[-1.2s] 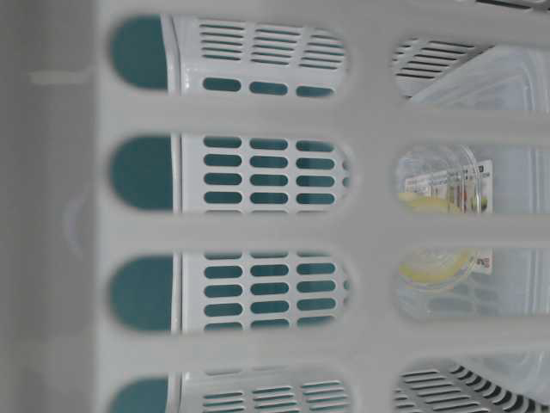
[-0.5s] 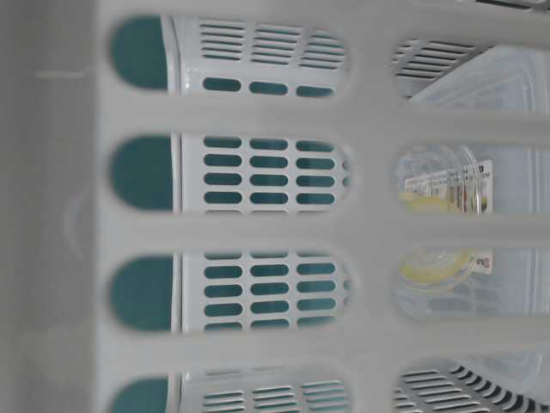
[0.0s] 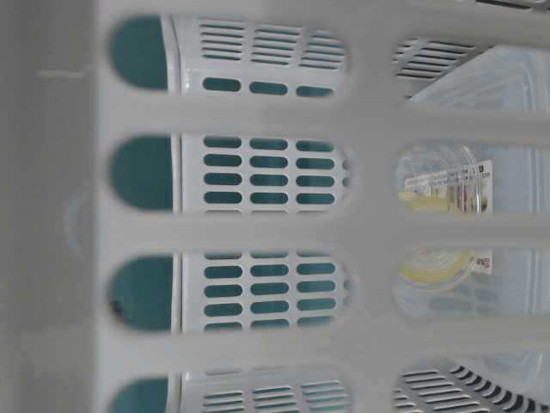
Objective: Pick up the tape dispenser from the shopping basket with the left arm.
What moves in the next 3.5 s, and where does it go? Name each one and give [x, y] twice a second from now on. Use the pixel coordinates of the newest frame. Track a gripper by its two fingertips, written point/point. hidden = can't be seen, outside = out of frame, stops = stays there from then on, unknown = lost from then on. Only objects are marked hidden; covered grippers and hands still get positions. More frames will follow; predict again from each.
clear tape dispenser with yellow tape: [437, 217] [437, 217] [437, 217] [367, 215] [180, 209] [121, 207] [102, 204] [89, 203]
black robot gripper: [120, 308]/[93, 284] [288, 240]/[255, 228] [390, 243]/[359, 226] [383, 244]/[353, 225] [193, 240]/[165, 224] [133, 238]/[106, 222] [113, 235]/[86, 220] [100, 234]/[74, 219]

